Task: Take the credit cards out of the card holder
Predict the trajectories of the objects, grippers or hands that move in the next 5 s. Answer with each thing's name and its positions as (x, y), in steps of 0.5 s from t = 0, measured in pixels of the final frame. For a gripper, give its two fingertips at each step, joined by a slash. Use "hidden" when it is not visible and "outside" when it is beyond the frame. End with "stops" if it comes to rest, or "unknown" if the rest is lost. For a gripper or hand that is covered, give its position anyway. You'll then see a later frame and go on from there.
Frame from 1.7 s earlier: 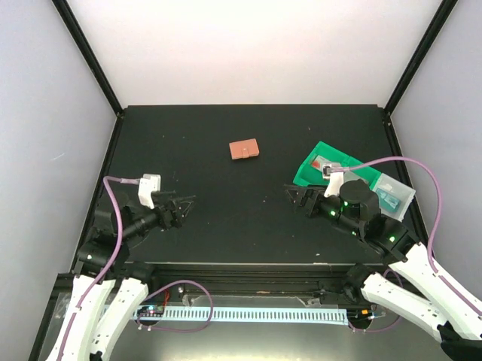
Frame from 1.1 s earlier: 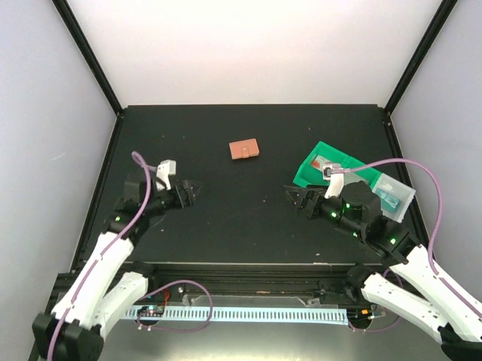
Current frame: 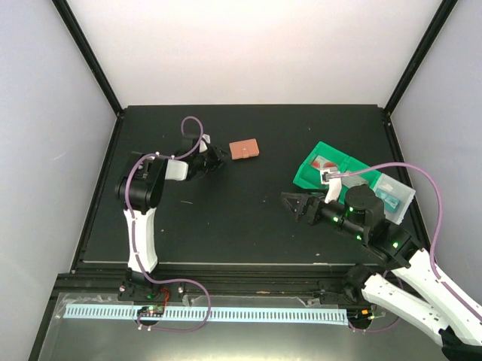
salmon leather card holder: (244, 149) (246, 147) (249, 146) (243, 162) (239, 179) (243, 194) (245, 204) (246, 205) (248, 206) (247, 208) (243, 216)
left gripper: (228, 153)/(225, 160) (233, 152)/(232, 157) (237, 152)/(237, 155) (232, 169)/(232, 172) (228, 183)/(228, 186) (233, 180)/(232, 184) (239, 184)/(237, 189) (241, 201)/(239, 205) (239, 210)/(238, 213) (237, 211)/(237, 215) (234, 221)/(234, 224)
right gripper: (281, 193)/(282, 199) (281, 194)/(282, 199) (282, 195)/(282, 201) (282, 198)/(282, 203) (282, 200)/(282, 206) (281, 203)/(282, 208) (281, 205)/(282, 210) (281, 206)/(282, 211) (280, 207)/(281, 212) (279, 209)/(281, 213) (272, 213)/(273, 217)

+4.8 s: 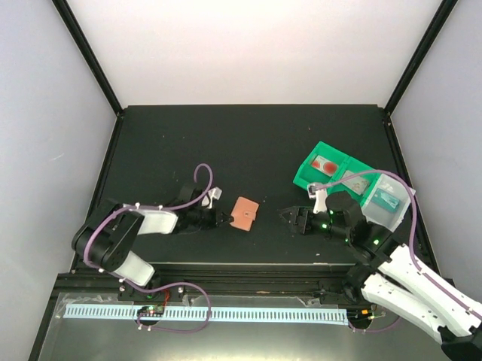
salmon leather card holder: (244, 214) (242, 222) (239, 229) (239, 232) (239, 232) (239, 232) (238, 232) (237, 232) (234, 232) (225, 232) (223, 233)
left gripper: (233, 218)/(233, 221) (234, 228)/(234, 231) (235, 238)/(235, 241) (226, 233)/(226, 237) (219, 233)/(218, 238) (219, 236)/(217, 241) (219, 237)/(218, 241) (221, 235)/(220, 239) (225, 230)/(225, 234) (226, 229)/(226, 233) (223, 231)/(223, 235)
right gripper: (277, 211)/(279, 215) (261, 217)/(262, 221) (244, 223)/(245, 227) (237, 225)/(239, 229) (235, 221)/(239, 235) (233, 221)/(238, 237) (232, 221)/(238, 238) (233, 222)/(238, 236) (236, 223)/(238, 229) (231, 223)/(232, 227) (234, 225)/(235, 230)

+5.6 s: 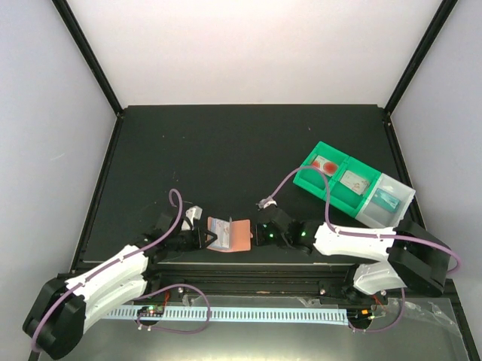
right gripper: (251, 229)/(252, 235) (241, 224)/(241, 228) (225, 225)/(225, 229) (229, 228)/(230, 233) (242, 228)/(242, 236) (242, 227)/(242, 235) (236, 228)/(234, 236) (232, 230)/(231, 235) stops

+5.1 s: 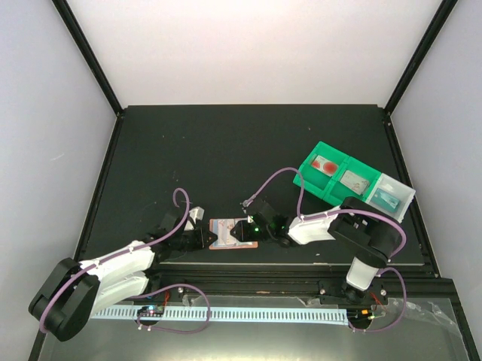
white card with pink pattern: (227, 232) (231, 232) (235, 231) (236, 232) (236, 232) (235, 232) (235, 232) (236, 232) (235, 233) (235, 231) (237, 223)
left gripper: (218, 236)/(218, 239) (218, 236)/(218, 239) (218, 236)/(218, 239) (219, 233)/(219, 236) (221, 232)/(221, 235) (223, 233)/(223, 236) (225, 232)/(225, 235) (226, 232)/(226, 235) (226, 232)/(226, 235) (227, 230)/(227, 233) (229, 225)/(229, 228)
right gripper: (230, 231)/(230, 234) (235, 230)/(235, 233) (239, 229)/(239, 232) (241, 230)/(241, 233) (238, 230)/(238, 233) (238, 230)/(238, 233) (241, 231)/(241, 234) (244, 232)/(244, 235) (239, 234)/(239, 237) (239, 233)/(239, 236) (242, 225)/(242, 228)

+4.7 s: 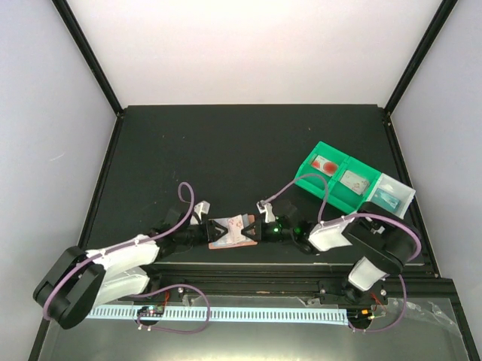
white card with pink pattern: (236, 229) (238, 217) (235, 213) (234, 215) (239, 228) (242, 242) (242, 245) (245, 239) (259, 203) (308, 175) (345, 164)
left gripper: (228, 229)/(228, 232) (230, 221)/(230, 224) (230, 218)/(230, 221) (230, 220)/(230, 223) (233, 231)/(233, 234) (235, 244)/(234, 247) (235, 246)/(234, 250) (235, 241)/(233, 248) (227, 225)/(227, 229) (221, 220)/(220, 225) (217, 218)/(217, 223)
right gripper: (241, 230)/(241, 233) (243, 220)/(243, 223) (241, 216)/(241, 219) (240, 219)/(240, 222) (259, 214)/(264, 220) (255, 224)/(254, 232) (248, 236)/(249, 239) (250, 233)/(251, 236) (266, 201)/(266, 204) (307, 184)/(308, 187) (338, 174)/(340, 178)

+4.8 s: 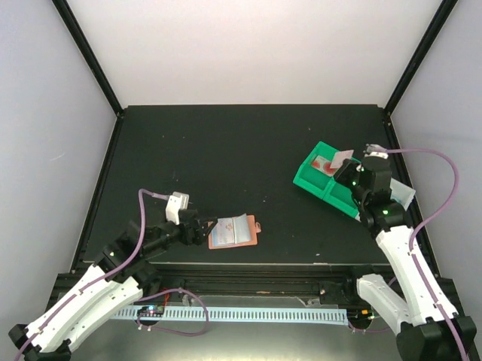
white card with pink pattern: (341, 159) (354, 174) (353, 177) (353, 180) (353, 181) (353, 181) (353, 182) (353, 183) (353, 183) hidden hidden
right gripper: (334, 174)/(335, 178) (347, 174)/(349, 178) (346, 174)/(347, 177) (344, 174)/(346, 177) (346, 174)/(347, 178) (348, 174)/(349, 178) (350, 174)/(352, 178) (352, 173)/(355, 178) (350, 171)/(353, 175) (329, 175)/(331, 179) (295, 194)/(296, 198)

